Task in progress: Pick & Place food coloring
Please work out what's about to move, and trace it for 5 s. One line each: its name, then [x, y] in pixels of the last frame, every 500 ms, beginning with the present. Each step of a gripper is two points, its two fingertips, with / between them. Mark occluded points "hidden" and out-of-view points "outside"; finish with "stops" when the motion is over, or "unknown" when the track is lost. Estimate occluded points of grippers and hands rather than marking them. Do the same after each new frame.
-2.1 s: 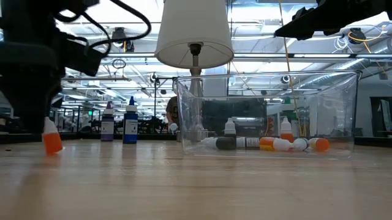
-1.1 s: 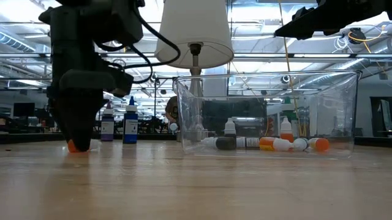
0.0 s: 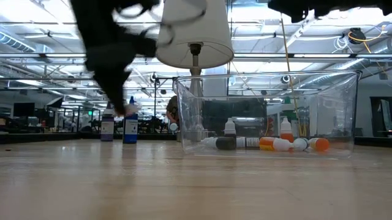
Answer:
small orange food coloring bottle: [127, 111] [190, 48] [211, 66] [214, 66] [224, 60] [224, 59] [227, 58] [245, 55] [281, 77] [289, 109] [286, 130]
robot's left gripper: [115, 122]/[116, 123] [190, 53]/[190, 53] [209, 71]/[210, 71] [212, 75]/[212, 75] [224, 65]/[224, 64] [226, 64]/[226, 64] [227, 66]/[227, 65] [232, 36]/[235, 29] [230, 34]/[228, 27] [212, 54]/[212, 49] [210, 53]/[211, 48]
robot's right gripper: outside/[274, 4] [253, 20]/[248, 22] [233, 49]/[231, 49] [234, 55]/[229, 55] [238, 52]/[230, 52] [238, 50]/[231, 51] [236, 51]/[234, 51] [251, 41]/[249, 41] [283, 61]/[281, 62] [288, 94]/[286, 94] [285, 112]/[284, 112]

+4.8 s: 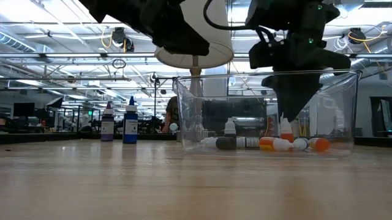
small orange food coloring bottle: [287, 127] [284, 134] [280, 133] stops
large black food coloring bottle: [302, 121] [302, 121] [302, 121] [302, 121] [302, 121] [302, 121] [302, 121] [302, 121] [293, 101] [271, 52] [281, 49]
robot's left gripper: [211, 53]/[211, 48] [210, 53]/[211, 48] [211, 52]/[211, 47] [197, 43]/[197, 37] [142, 49]/[141, 40] [108, 66]/[107, 57] [105, 76]/[103, 69] stops
robot's right gripper: [285, 110]/[283, 110] [285, 111]/[281, 112] [277, 74]/[274, 78] [291, 57]/[294, 58] [298, 77]/[303, 77] [288, 82]/[293, 83] [290, 97]/[295, 96] [291, 110]/[296, 108] [288, 114]/[291, 113] [269, 62]/[271, 63] [277, 30]/[277, 34]

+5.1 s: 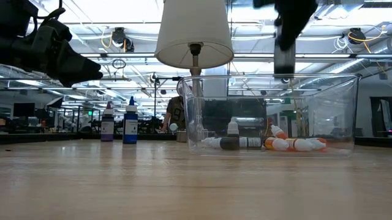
small orange food coloring bottle: [280, 133] [279, 134] [274, 139] [274, 142] stops
large black food coloring bottle: [285, 50] [287, 98] [292, 111] [294, 115] stops
large green food coloring bottle: [288, 121] [288, 121] [288, 121] [288, 121] [288, 121] [288, 121] [288, 121] [288, 121] [288, 121] [287, 119] [282, 84]
robot's right gripper: [284, 46]/[283, 48] [288, 92]/[287, 93] [290, 107]/[289, 107] [287, 109]/[287, 110] [281, 82]/[285, 89] [282, 64]/[290, 68] [285, 91]/[292, 92] [290, 111]/[296, 110] [284, 111]/[290, 111] [287, 111]/[292, 111] [280, 86]/[282, 86]

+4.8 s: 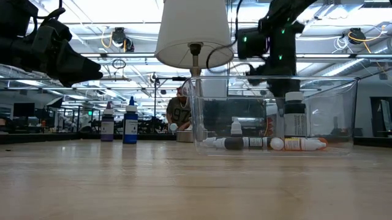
large green food coloring bottle: [285, 116] [278, 35] [329, 51] [312, 65] [318, 93] [326, 110] [332, 114] [336, 114] stops
clear plastic bin: [273, 116] [273, 116] [273, 116] [273, 116] [273, 116] [274, 116] [278, 116] [282, 116] stops
robot's left gripper: [105, 76]/[103, 69] [105, 76]/[103, 69] [105, 76]/[103, 69] [105, 76]/[103, 69] [105, 76]/[103, 69] [105, 76]/[103, 69] [105, 76]/[103, 69] [105, 76]/[103, 69] [105, 76]/[103, 68] [106, 71]/[104, 64] [106, 69]/[104, 61]
robot's right gripper: [287, 108]/[288, 108] [279, 32]/[280, 37] [326, 46]/[321, 51] [315, 62]/[311, 65] [324, 84]/[319, 87] [325, 99]/[320, 102] [323, 103]/[320, 107] [315, 70]/[315, 81] outside/[308, 14] [292, 21]/[288, 30] [304, 21]/[300, 29]

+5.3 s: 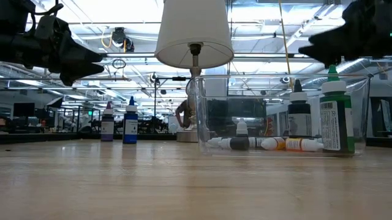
violet food coloring bottle: [107, 123] [107, 123] [107, 123] [107, 123] [107, 123] [106, 123] [125, 84] [143, 45] [167, 28] [199, 46] [214, 77]
robot's left gripper: [106, 69]/[105, 60] [106, 74]/[107, 63] [94, 64]/[104, 59] [110, 91]/[119, 89] [102, 109]/[111, 109] [100, 121]/[108, 122] [101, 120]/[106, 121] [123, 84]/[128, 83] [159, 10]/[161, 3] [190, 38]/[191, 31] [210, 74]/[210, 70]
robot's right gripper: [310, 31]/[303, 40] [309, 56]/[302, 62] stops

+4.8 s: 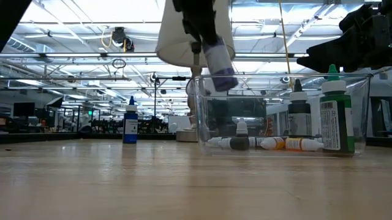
violet food coloring bottle: [216, 56] [212, 97] [212, 105] [212, 112] [212, 116] stops
robot's left gripper: [212, 50]/[213, 43] [209, 90]/[211, 87] [203, 108]/[205, 107] [204, 99]/[209, 93] [161, 61]/[169, 63] [125, 81]/[136, 86] [125, 103]/[136, 108] [120, 110]/[131, 116] [121, 117]/[130, 126] [127, 119]/[135, 126] [129, 121]/[132, 124]

